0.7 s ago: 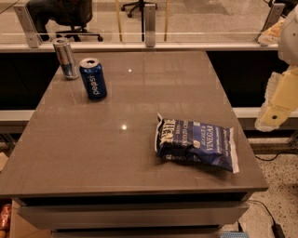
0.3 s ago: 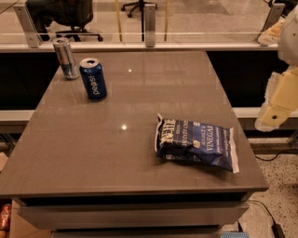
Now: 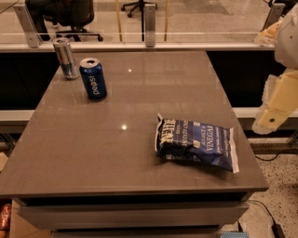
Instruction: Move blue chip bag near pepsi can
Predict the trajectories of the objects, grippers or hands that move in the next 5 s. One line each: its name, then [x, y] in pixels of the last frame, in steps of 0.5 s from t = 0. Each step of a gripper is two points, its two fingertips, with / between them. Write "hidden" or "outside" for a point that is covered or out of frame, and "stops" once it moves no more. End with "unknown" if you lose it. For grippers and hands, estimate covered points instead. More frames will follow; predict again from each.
blue chip bag: [196, 143] [196, 143] [196, 143] [196, 143] [196, 143] [196, 144] [197, 145] [199, 147] [200, 147] [202, 142] [206, 131]
robot gripper: [260, 130]/[257, 41] [239, 142]/[229, 54] [218, 156]/[206, 71] [200, 169]/[191, 90] [193, 177]/[187, 106] [189, 180]/[186, 118] [188, 178]/[186, 129] [189, 171]/[188, 144] [190, 165]/[190, 153] [192, 159]/[192, 149] [196, 148]/[195, 138]

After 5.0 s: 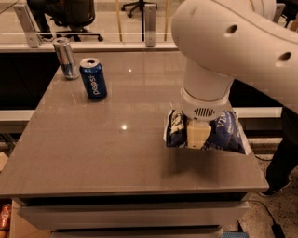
blue chip bag: [206, 131] [201, 110] [190, 90] [172, 78] [155, 74] [141, 75] [135, 78] [132, 80] [131, 81] stops
robot gripper: [196, 148]/[195, 138] [191, 128]/[191, 118] [180, 108]/[180, 99] [164, 96]/[164, 87] [149, 90]/[149, 82] [136, 90]/[136, 83] [131, 93]/[131, 85] [128, 94]/[127, 87] [127, 94]/[126, 87] [127, 97]/[126, 84] [129, 106]/[125, 72]

